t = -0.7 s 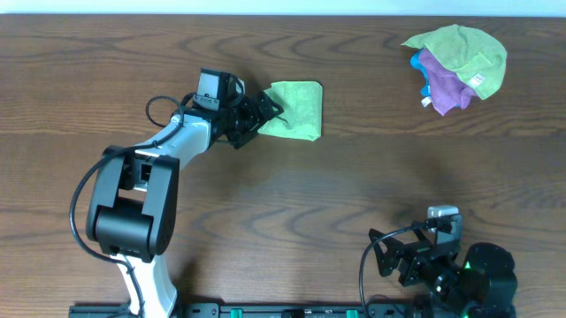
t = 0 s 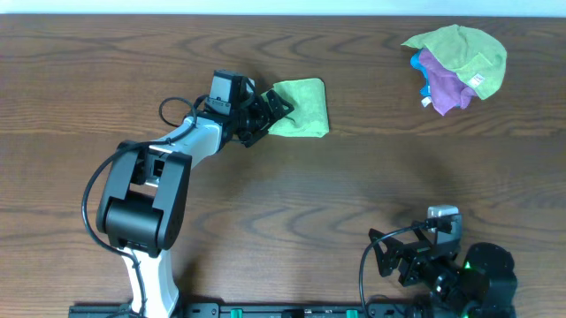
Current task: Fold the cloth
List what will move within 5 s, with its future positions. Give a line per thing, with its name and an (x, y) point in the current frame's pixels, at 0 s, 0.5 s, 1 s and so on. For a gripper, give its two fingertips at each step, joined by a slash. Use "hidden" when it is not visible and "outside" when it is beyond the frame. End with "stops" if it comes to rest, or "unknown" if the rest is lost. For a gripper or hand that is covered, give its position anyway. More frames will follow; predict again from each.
folded green cloth: (297, 109) (297, 109) (290, 100) (270, 77) (251, 55) (226, 52) (200, 54) (173, 56) (164, 63) (158, 72) (152, 77)
robot's left gripper: (268, 129)/(292, 109) (256, 130)/(277, 108) (267, 131)/(290, 111) (293, 114)/(294, 114) (252, 60)/(253, 59) (189, 23)/(189, 23) (145, 24)/(146, 23) (150, 52)/(151, 52) (145, 75)/(148, 73) (137, 89)/(142, 84) (116, 89)/(129, 78)

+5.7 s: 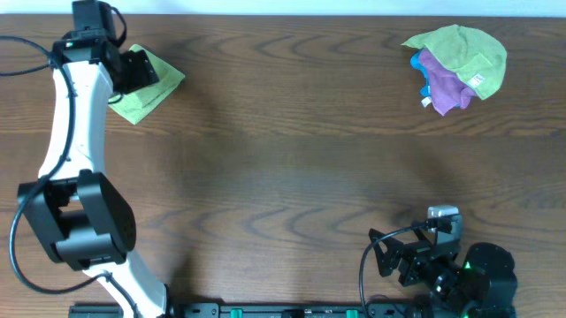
robot's left gripper: (107, 93)/(148, 77) (124, 103)/(167, 90) (115, 154)/(161, 138) (133, 200)/(174, 188) (134, 220)/(178, 215) (132, 231)/(177, 227) stops
robot's right gripper: (372, 232)/(411, 224) (372, 232)/(411, 224) (372, 232)/(411, 224) (372, 232)/(411, 224) (372, 232)/(410, 224) (372, 232)/(410, 224) (372, 232)/(410, 224) (380, 222)/(421, 217) stops

